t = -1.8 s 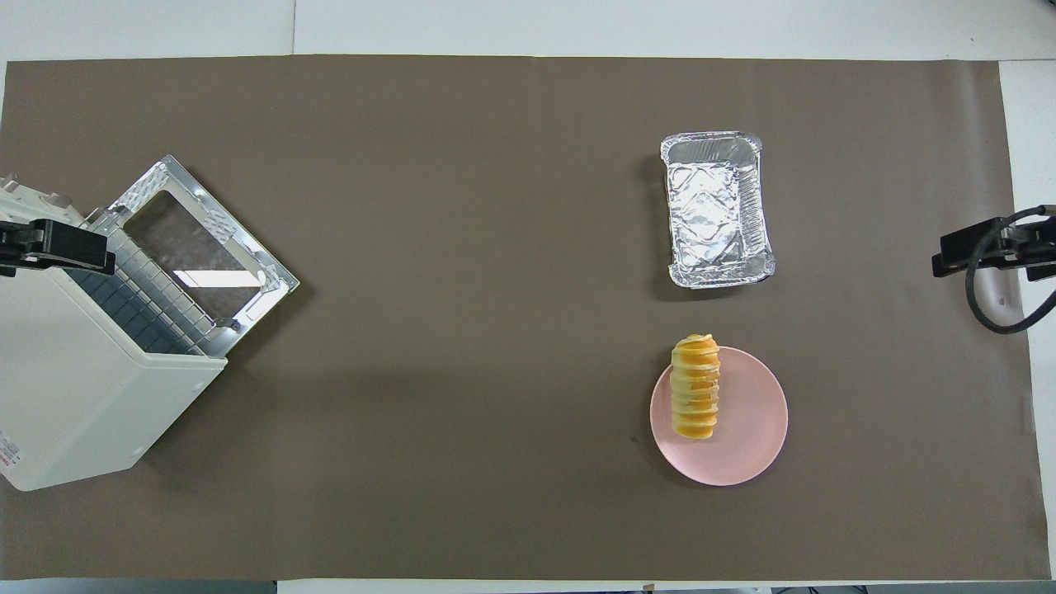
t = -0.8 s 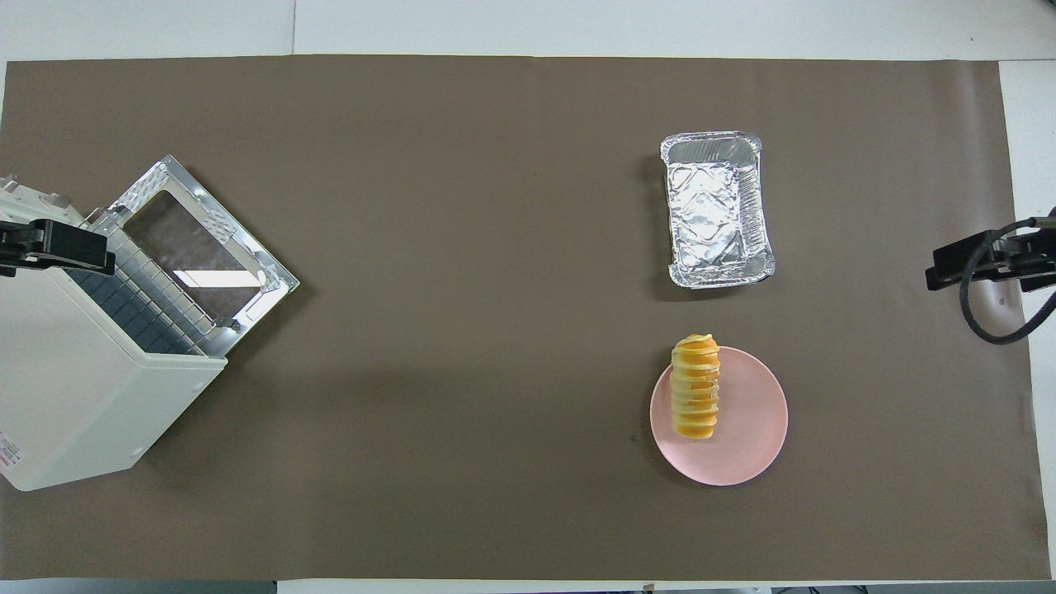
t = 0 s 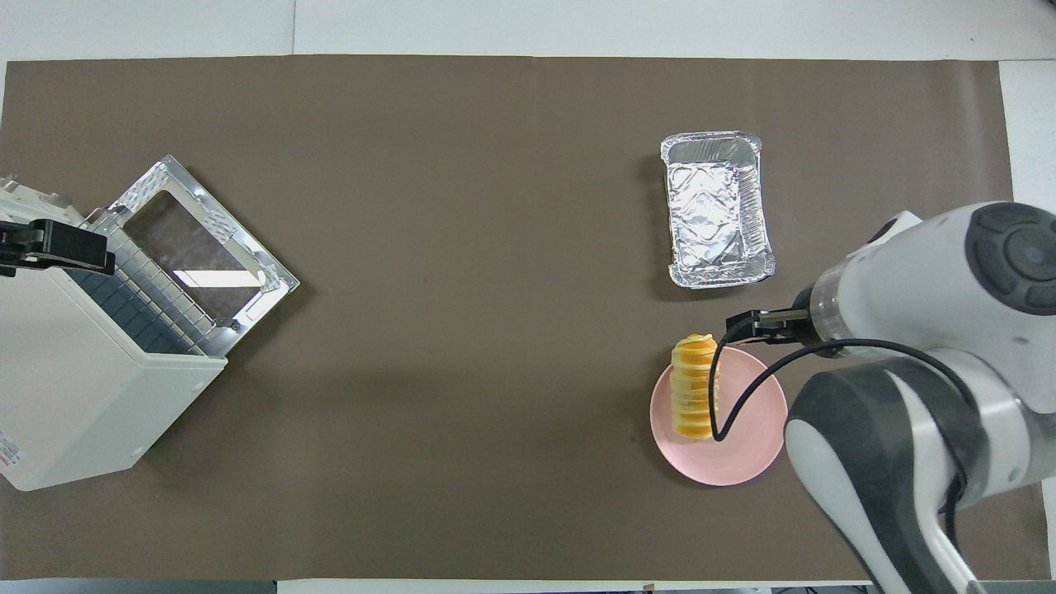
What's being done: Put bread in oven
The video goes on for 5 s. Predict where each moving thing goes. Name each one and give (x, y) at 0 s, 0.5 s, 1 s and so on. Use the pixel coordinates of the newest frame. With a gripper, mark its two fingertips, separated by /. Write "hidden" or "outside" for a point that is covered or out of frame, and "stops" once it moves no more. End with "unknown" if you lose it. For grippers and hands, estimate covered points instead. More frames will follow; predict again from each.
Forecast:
ridged yellow bread roll: (695, 386) (695, 386) (695, 386) (695, 386) (700, 371) (745, 289) (714, 194) (704, 199) (699, 200) (693, 201) (690, 201)
robot's right gripper: (792, 338)/(720, 338) (741, 362)/(678, 354) (731, 377)/(671, 369) (718, 381)/(675, 374) (704, 366)/(694, 364) (763, 249)/(756, 248) (717, 184)/(710, 184) (712, 192)/(705, 191) (716, 195)/(697, 195) (743, 187)/(684, 186) (779, 181)/(720, 180)

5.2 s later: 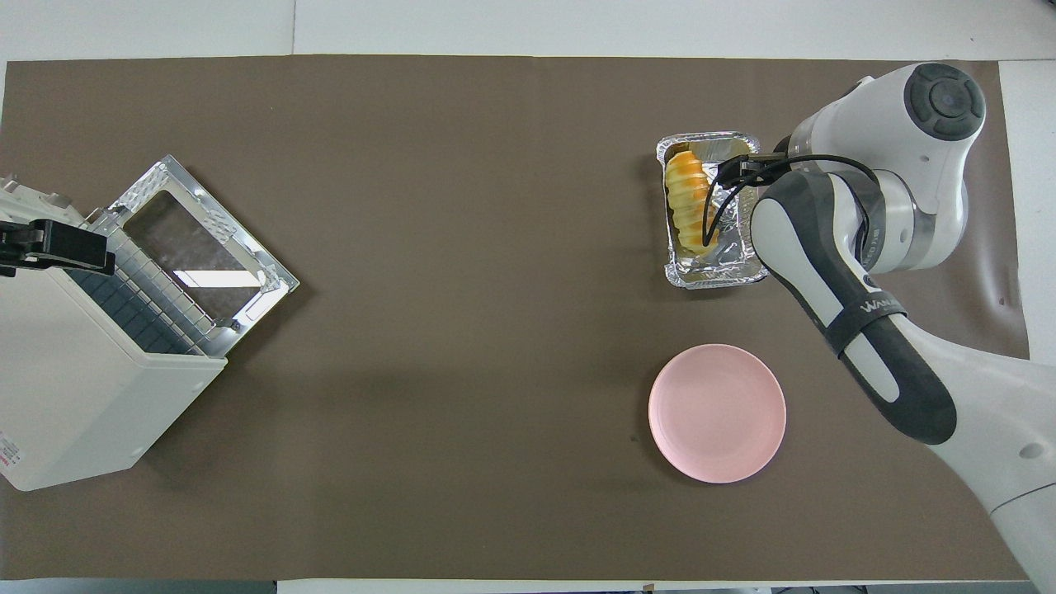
ridged yellow bread roll: (690, 201) (690, 201) (690, 201) (688, 200) (647, 181) (540, 181) (469, 182) (457, 212) stops
aluminium foil tray: (713, 210) (713, 210) (713, 210) (711, 209) (668, 188) (557, 188) (483, 191) (469, 222) stops
robot's left gripper: (102, 262)/(8, 265) (103, 266)/(10, 269) (109, 275)/(15, 277) (110, 275)/(16, 277) (111, 275)/(17, 277) (114, 275)/(22, 277) (119, 275)/(27, 276) (114, 275)/(22, 277) (114, 274)/(22, 276) (201, 262)/(113, 257) (395, 192)/(323, 194)
robot's right gripper: (788, 183)/(729, 182) (788, 194)/(730, 194) (786, 212)/(729, 212) (761, 227)/(743, 226) (720, 201)/(719, 201) (610, 207)/(609, 207) (518, 219)/(517, 219) (513, 244)/(511, 244) (567, 231)/(523, 223) (777, 200)/(707, 192) (927, 236)/(841, 231)

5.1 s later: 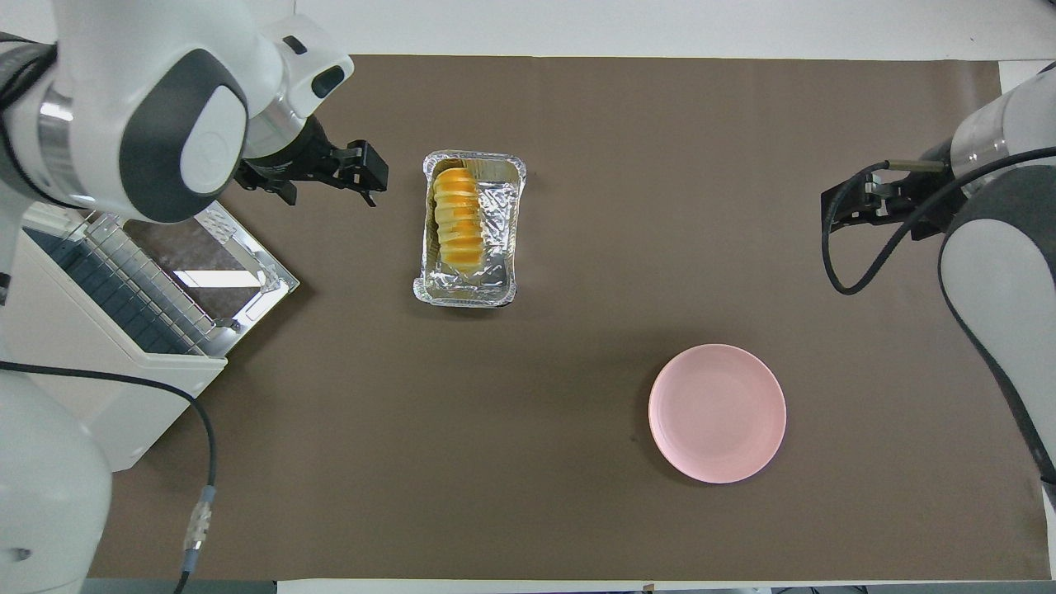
ridged yellow bread roll: (459, 218) (459, 218) hidden hidden hidden hidden (337, 233) (243, 234) (168, 239) (129, 252) (120, 271)
aluminium foil tray: (469, 229) (469, 229) (469, 229) (469, 229) (469, 229) (461, 230) (363, 235) (251, 239) (176, 246) (137, 259) (128, 269)
robot's left gripper: (414, 189)/(342, 193) (525, 210)/(458, 213) (543, 219)/(483, 221) (544, 228)/(495, 231) (534, 233)/(494, 237) (510, 232)/(509, 232) (419, 209)/(418, 210) (298, 196)/(297, 197) (220, 200)/(219, 201) (186, 218)/(185, 219) (176, 243)/(175, 243)
robot's right gripper: (935, 239)/(847, 234) (969, 244)/(881, 241) (974, 251)/(885, 248) stops

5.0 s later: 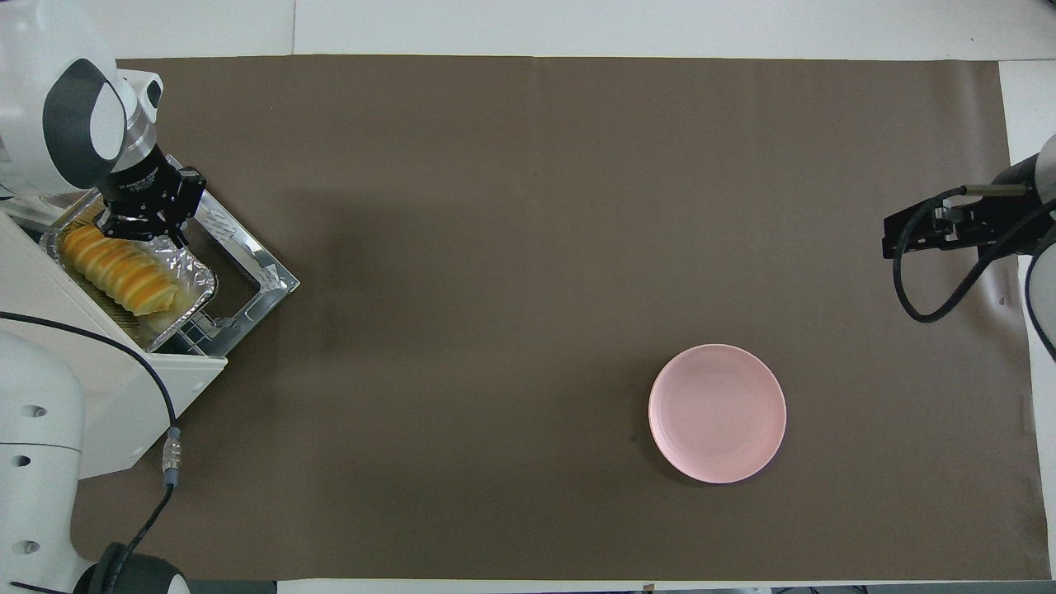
ridged yellow bread roll: (120, 271) (104, 282) (97, 282) (93, 286) (97, 294) stops
aluminium foil tray: (129, 269) (109, 276) (104, 277) stops
robot's left gripper: (176, 242)/(175, 243) (151, 249)/(150, 250) (143, 247)/(142, 248) (141, 260)/(140, 260) (144, 269)/(143, 270) (162, 245)/(118, 271) (154, 201)/(81, 228) (119, 216)/(28, 225) (113, 280)/(20, 278) (103, 304)/(9, 301) (127, 302)/(36, 294)

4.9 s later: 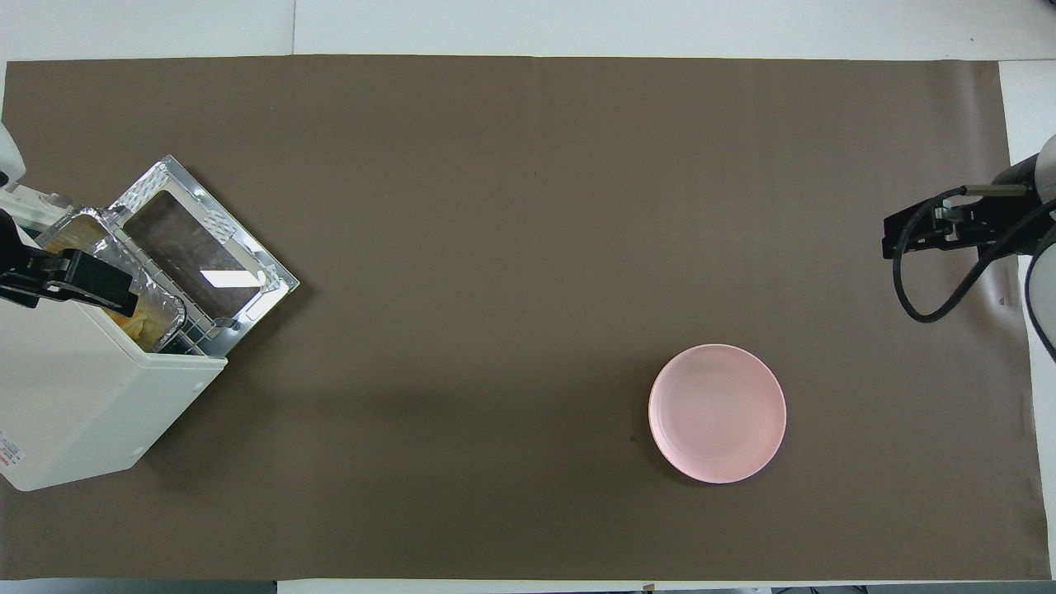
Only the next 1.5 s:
robot's left gripper: (127, 303)/(36, 295) (149, 300)/(64, 292) (152, 299)/(67, 292) (151, 278)/(65, 270)

